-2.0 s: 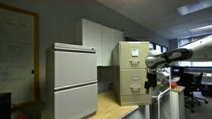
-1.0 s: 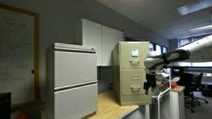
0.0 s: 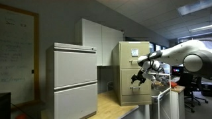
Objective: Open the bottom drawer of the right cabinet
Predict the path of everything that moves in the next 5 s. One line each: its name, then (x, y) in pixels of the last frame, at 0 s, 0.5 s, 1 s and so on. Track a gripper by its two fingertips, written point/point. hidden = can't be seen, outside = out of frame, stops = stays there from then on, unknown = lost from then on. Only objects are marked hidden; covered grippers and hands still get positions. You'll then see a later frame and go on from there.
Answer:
gripper: (139, 85)/(132, 83) (139, 87)/(133, 84) (141, 89)/(134, 85) (142, 93)/(136, 88) (143, 92)/(137, 86) (143, 93)/(137, 88) (142, 93)/(137, 88) (140, 89)/(138, 88) (140, 85)/(139, 85) (133, 81)/(133, 81) (135, 84)/(131, 83)

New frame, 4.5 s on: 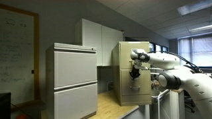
gripper: (133, 81)/(133, 80) (135, 84)/(131, 83) (136, 85)/(129, 83) (136, 94)/(130, 90) (139, 96)/(132, 91) (140, 90)/(134, 84) (145, 92)/(139, 86) (146, 89)/(140, 83) (144, 88)/(138, 82) (142, 89)/(136, 84) (141, 91)/(135, 85)

